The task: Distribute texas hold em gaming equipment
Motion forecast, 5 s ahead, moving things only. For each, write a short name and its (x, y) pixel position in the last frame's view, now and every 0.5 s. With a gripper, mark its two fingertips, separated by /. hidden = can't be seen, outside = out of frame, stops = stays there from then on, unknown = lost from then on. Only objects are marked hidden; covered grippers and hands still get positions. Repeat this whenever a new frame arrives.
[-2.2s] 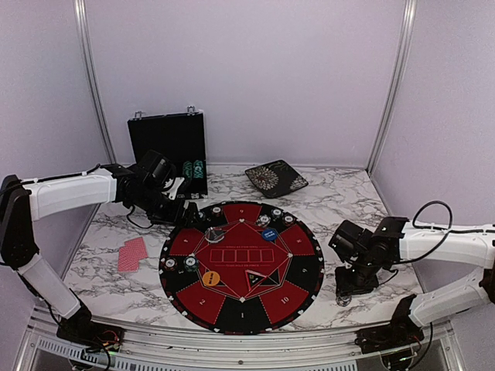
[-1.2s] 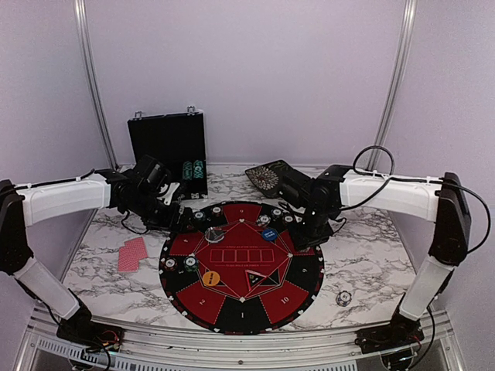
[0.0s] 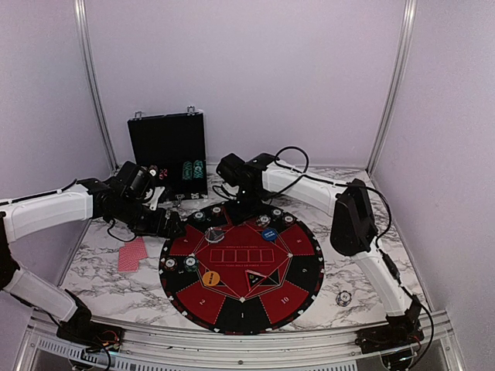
robot's right gripper: (235, 224)/(245, 220) (229, 229)/(238, 224) (224, 227)/(234, 223) (222, 224)/(231, 220) (220, 222)/(230, 219) (221, 222)/(230, 219) (221, 223)/(231, 220) (221, 223)/(230, 220) (220, 223)/(231, 220) (218, 224)/(233, 219) (221, 224)/(238, 219)

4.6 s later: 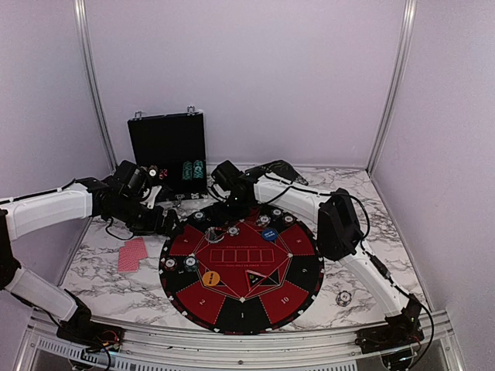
robot's right gripper: (217, 224)/(233, 219) (222, 224)/(240, 219) (229, 223)/(245, 218) (239, 235)/(248, 231) (234, 238)/(241, 235) (231, 230)/(237, 228) (231, 227)/(237, 225) (242, 224)/(250, 222) (291, 254)/(304, 251) (323, 284)/(347, 282) (333, 297)/(355, 295)

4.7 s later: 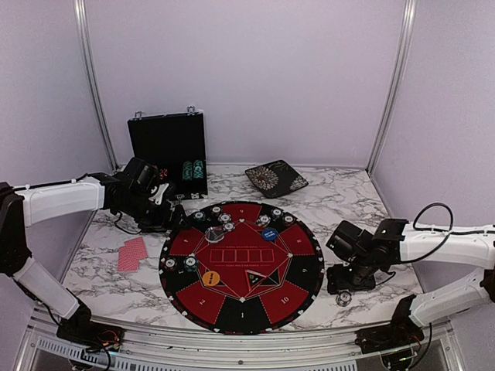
black and white chip stack: (343, 298) (343, 298) (343, 298) (342, 297) (331, 287) (320, 276) hidden hidden hidden hidden hidden
robot's left gripper: (167, 229)/(190, 227) (167, 229)/(190, 227) (167, 229)/(190, 227) (167, 229)/(190, 227) (167, 230)/(190, 227) (162, 233)/(185, 229) (148, 237)/(171, 230) (141, 234)/(163, 225) stops
robot's right gripper: (328, 290)/(352, 288) (333, 301)/(352, 300) (334, 301)/(349, 301) (333, 302)/(346, 301) (330, 294)/(342, 293) (316, 279)/(329, 277) (272, 265)/(285, 261) (216, 269)/(228, 262) (188, 282)/(199, 275) (184, 293)/(194, 285) (181, 293)/(191, 285)

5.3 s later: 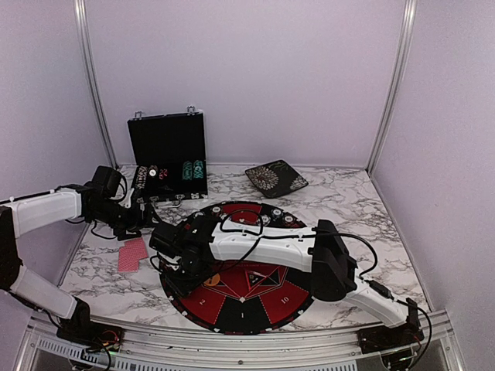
robot's left gripper: (141, 234)/(162, 224) (143, 240)/(166, 231) (149, 248)/(175, 243) (157, 242)/(185, 239) (150, 237)/(180, 232) (125, 231)/(154, 226) (128, 228)/(155, 231) (132, 233)/(155, 237) (134, 236)/(154, 240) (134, 237)/(153, 241) (131, 238)/(149, 242)
robot's right gripper: (178, 295)/(192, 285) (180, 295)/(199, 281) (201, 278)/(222, 263) (250, 245)/(272, 237) (271, 223)/(293, 219) (271, 221)/(291, 217) (271, 224)/(291, 220) (271, 224)/(291, 221) (271, 227)/(291, 224) stops

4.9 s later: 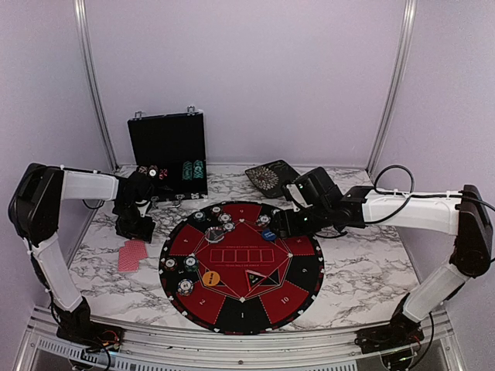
robot's left gripper: (131, 237)/(149, 241) (127, 240)/(145, 244) (125, 241)/(143, 245) (123, 241)/(143, 246) (121, 241)/(143, 246) (119, 241)/(143, 247) (115, 243)/(143, 248) (116, 245)/(144, 248) (116, 251)/(144, 253) (120, 254)/(143, 253) (120, 256)/(144, 255)
robot's right gripper: (271, 228)/(290, 226) (270, 230)/(288, 228) (269, 231)/(288, 229) (271, 234)/(289, 232) (269, 236)/(287, 234) (268, 237)/(287, 235) (267, 238)/(286, 236) (266, 239)/(285, 236) (266, 242)/(285, 239) (267, 243)/(285, 239) (268, 245)/(286, 242)

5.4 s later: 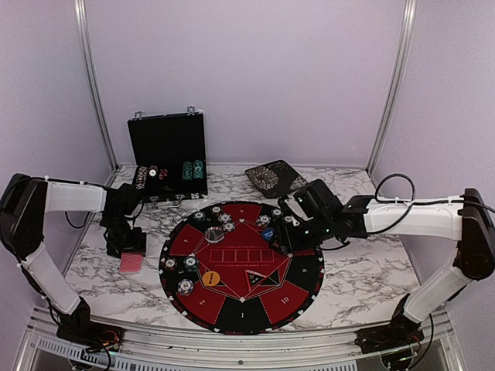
red-backed deck of cards: (131, 260) (132, 261) (132, 261) (134, 261) (133, 262) (139, 259) (155, 248) (174, 248) (189, 253) (193, 254) (198, 256)
robot's left gripper: (122, 258)/(144, 256) (125, 257)/(144, 255) (122, 258)/(147, 257) (127, 257)/(146, 256) (127, 256)/(146, 256) (125, 253)/(144, 255) (143, 239)/(162, 242) (171, 237)/(189, 242) (190, 244)/(208, 252) (196, 245)/(214, 254) (197, 246)/(215, 255)
robot's right gripper: (269, 246)/(287, 243) (270, 248)/(288, 244) (271, 249)/(289, 245) (272, 252)/(290, 248) (271, 252)/(289, 248) (257, 243)/(274, 240) (246, 232)/(260, 235) (233, 230)/(243, 236) (227, 231)/(235, 238) (223, 230)/(229, 238) (222, 229)/(227, 236)

